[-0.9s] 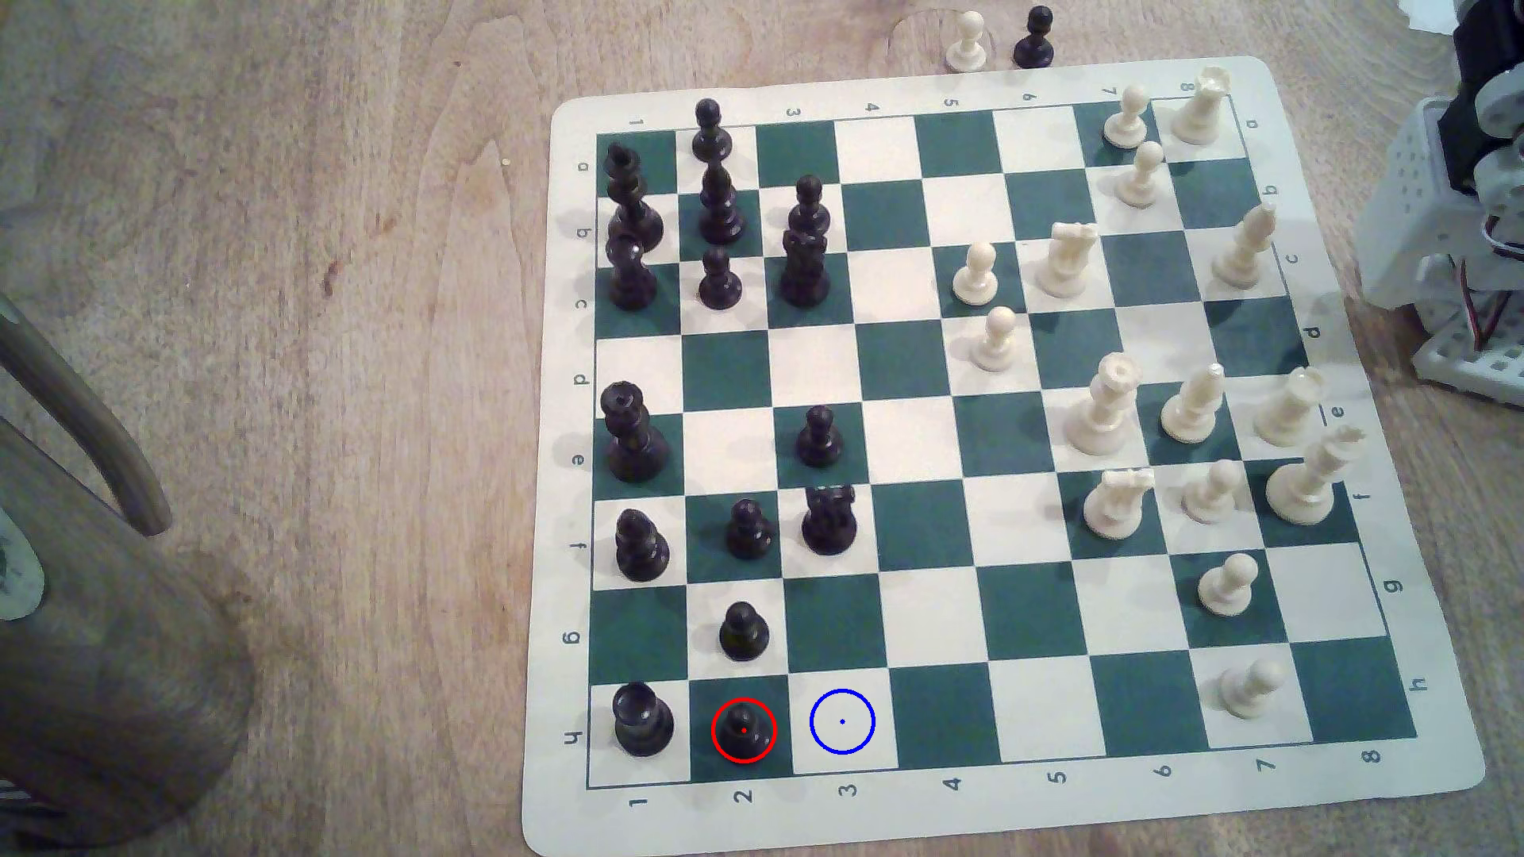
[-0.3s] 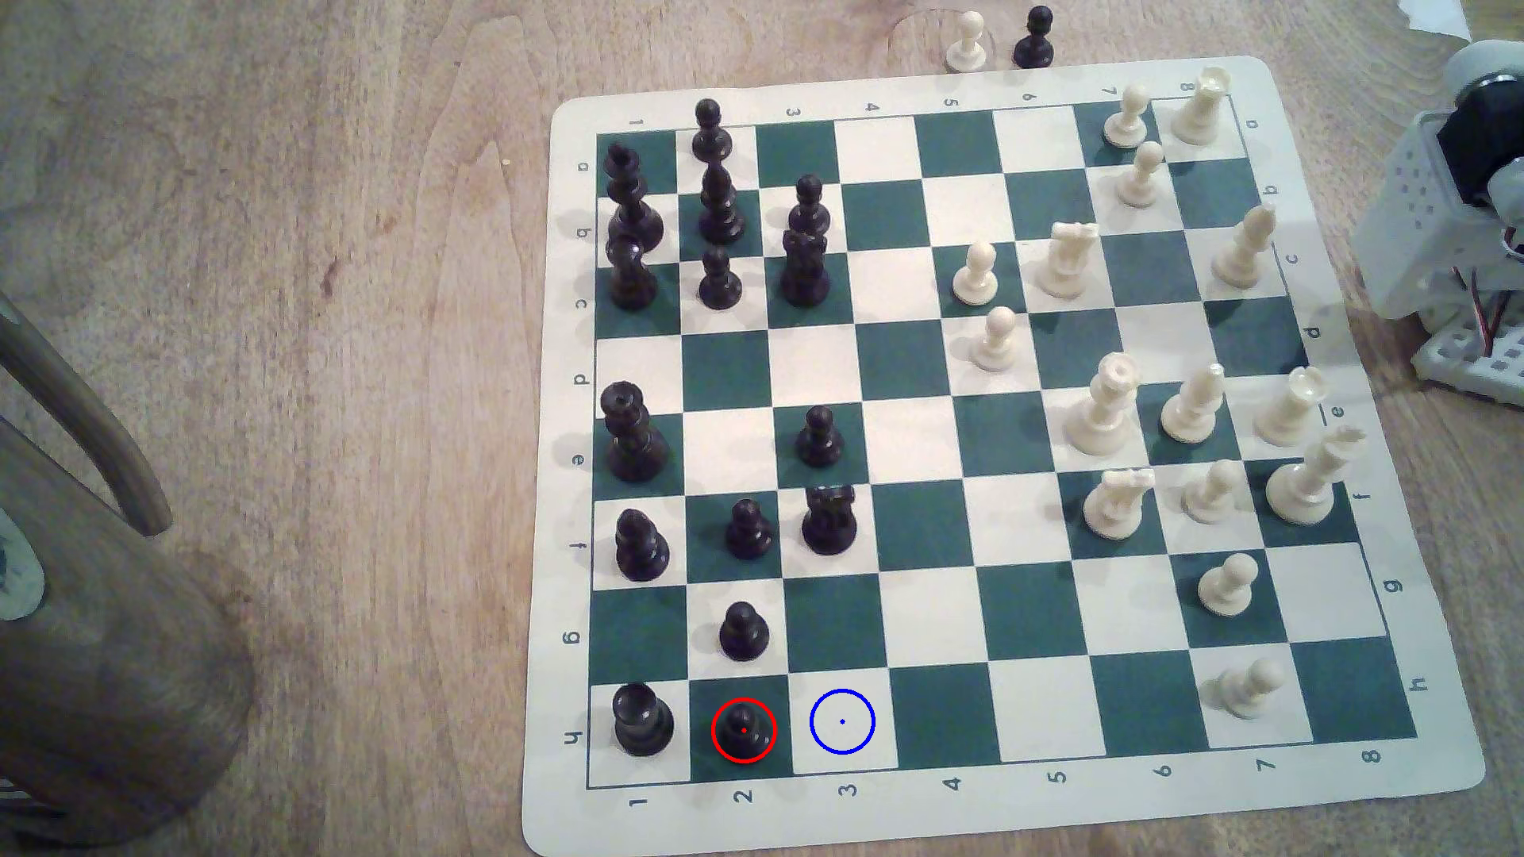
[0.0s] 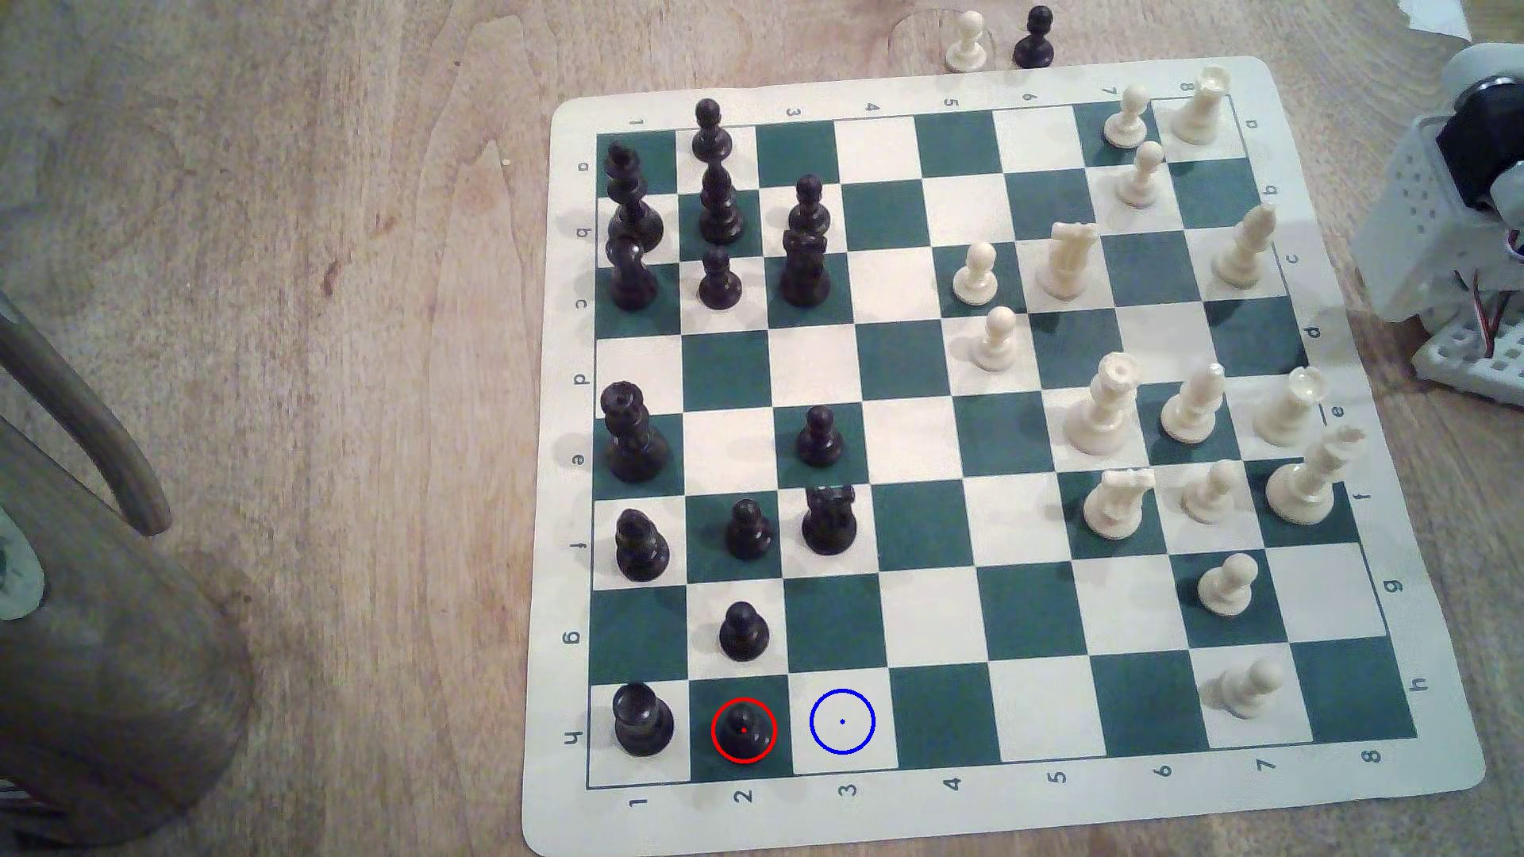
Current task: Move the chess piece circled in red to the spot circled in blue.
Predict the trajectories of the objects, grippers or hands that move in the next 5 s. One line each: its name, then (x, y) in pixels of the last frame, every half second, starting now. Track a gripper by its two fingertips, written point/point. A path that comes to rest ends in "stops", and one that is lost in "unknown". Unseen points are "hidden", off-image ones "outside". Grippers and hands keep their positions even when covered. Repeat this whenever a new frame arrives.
gripper: outside outside outside (806, 491)/(802, 483) (815, 671)/(805, 636) (749, 689)/(740, 651) (742, 705)/(732, 666) (751, 700)/(743, 663) (759, 703)/(749, 662) (762, 710)/(752, 660) (752, 716)/(744, 669)

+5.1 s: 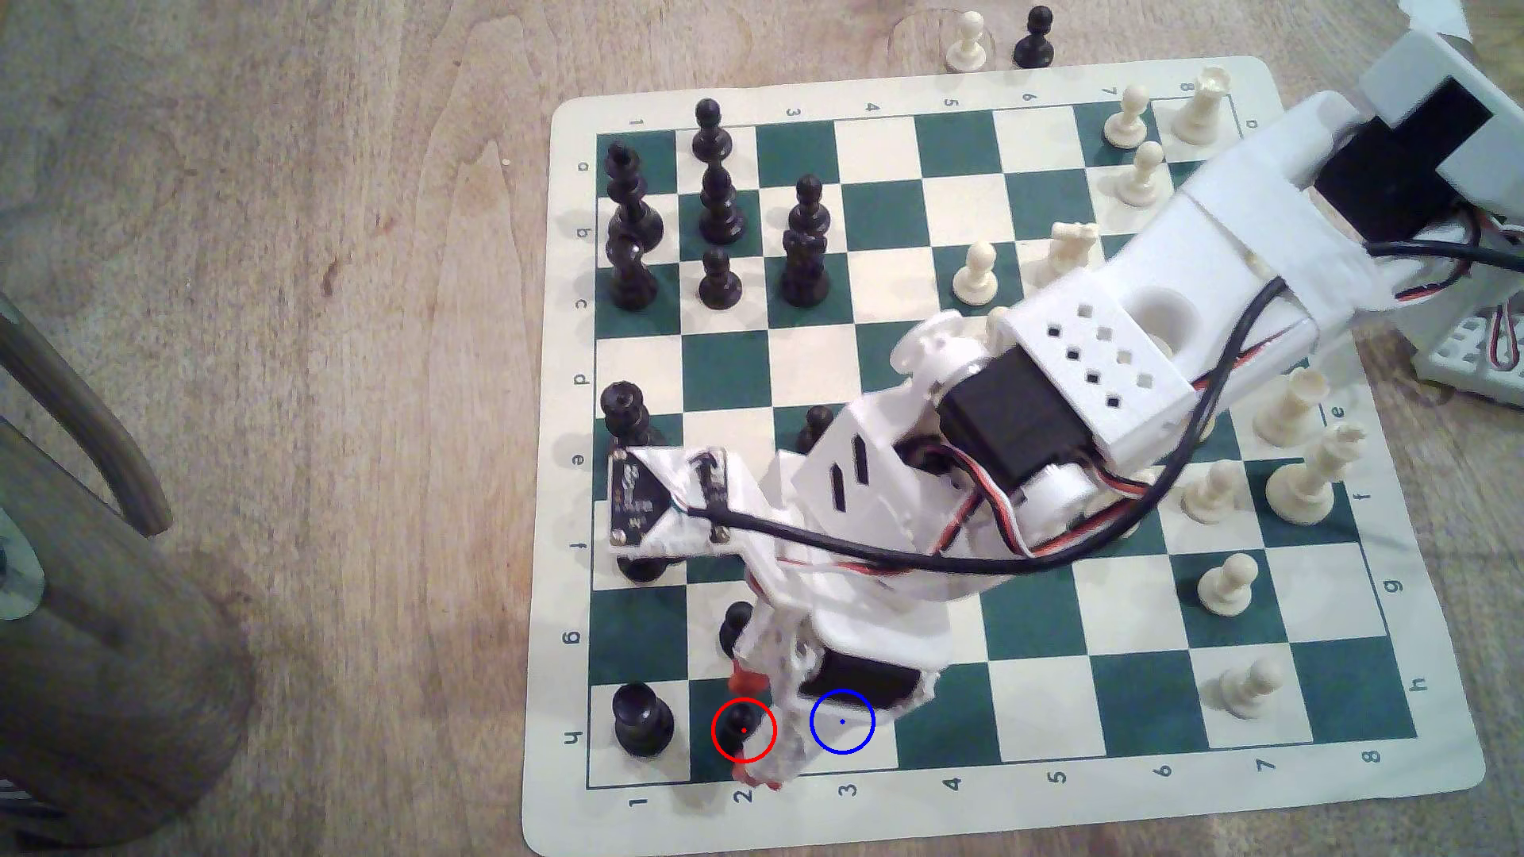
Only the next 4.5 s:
black pawn: (743, 728) (743, 728) (743, 728) (754, 720) (808, 687) (838, 698) (851, 708) (842, 715) stops
gripper: (758, 727)/(749, 681) (754, 739)/(746, 692) (752, 735)/(749, 717) (761, 729)/(758, 711) (799, 697)/(795, 678) (850, 707)/(845, 690) (858, 712)/(853, 695) (844, 722)/(840, 705) (842, 716)/(838, 699) (842, 716)/(830, 662)

